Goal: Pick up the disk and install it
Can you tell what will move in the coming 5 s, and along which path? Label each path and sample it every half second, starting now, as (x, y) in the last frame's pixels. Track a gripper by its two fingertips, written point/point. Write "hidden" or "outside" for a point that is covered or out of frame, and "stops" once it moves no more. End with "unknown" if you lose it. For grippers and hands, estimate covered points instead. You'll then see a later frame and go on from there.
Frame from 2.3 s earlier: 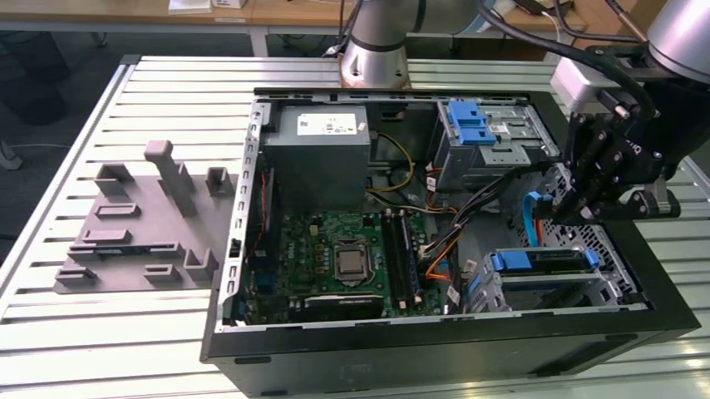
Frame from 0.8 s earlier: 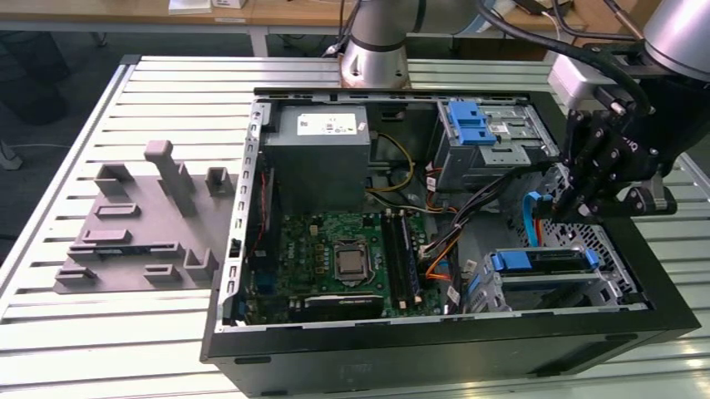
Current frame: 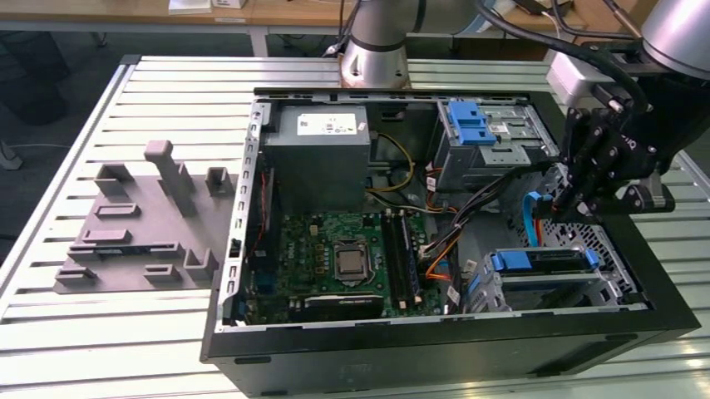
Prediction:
gripper: (566, 206)/(572, 217) (564, 203)/(573, 219) (564, 204)/(573, 220) (564, 206)/(572, 221) (566, 212)/(569, 217) (567, 213)/(570, 218) (567, 215)/(570, 221) (565, 216)/(568, 222) (567, 222)/(569, 228) (568, 230)/(571, 236) (570, 234)/(573, 240)

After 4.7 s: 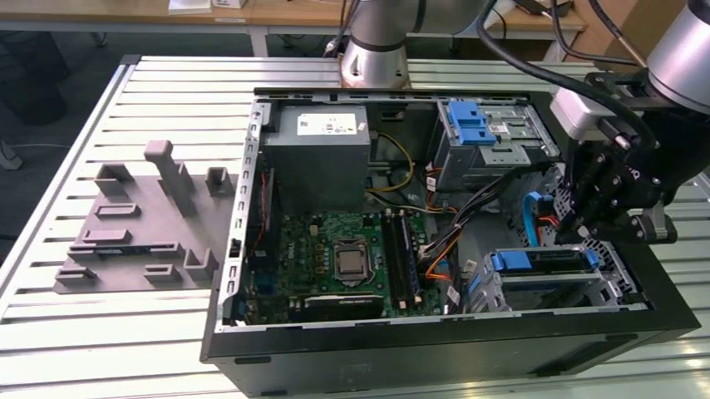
gripper: (569, 232)/(572, 237) (571, 236)/(574, 242) (571, 238)/(574, 244) (570, 241)/(573, 247) stops

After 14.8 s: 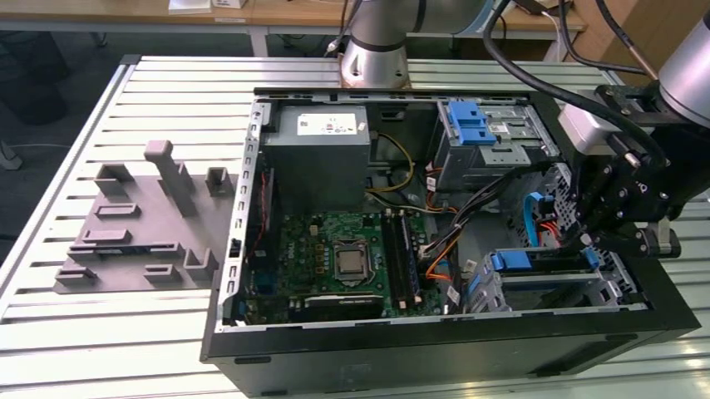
gripper: (574, 243)/(575, 244) (573, 243)/(574, 244) (569, 243)/(569, 244) (562, 244)/(562, 244) (556, 244)/(556, 245) (554, 242)/(555, 242) (560, 234)/(561, 234) (561, 228)/(561, 229) (563, 222)/(564, 222) (562, 214)/(562, 214) (560, 207)/(560, 208)

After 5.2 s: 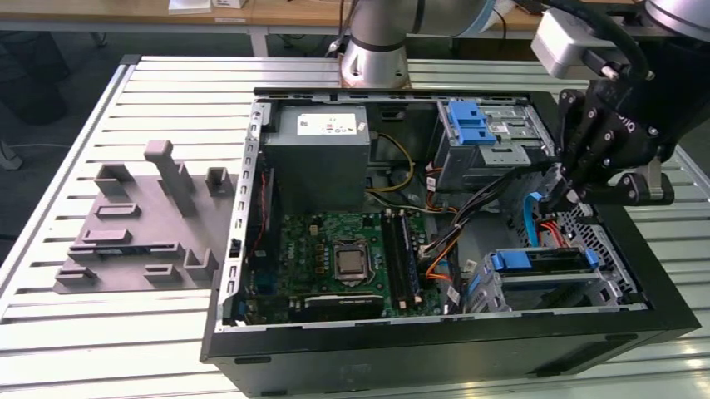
gripper: (559, 205)/(560, 206) (557, 201)/(558, 202) (556, 199)/(556, 199) (554, 197)/(557, 203) (553, 197)/(556, 204) (551, 194)/(557, 207) (549, 190)/(558, 208) (546, 188)/(555, 206) (543, 189)/(552, 207) stops

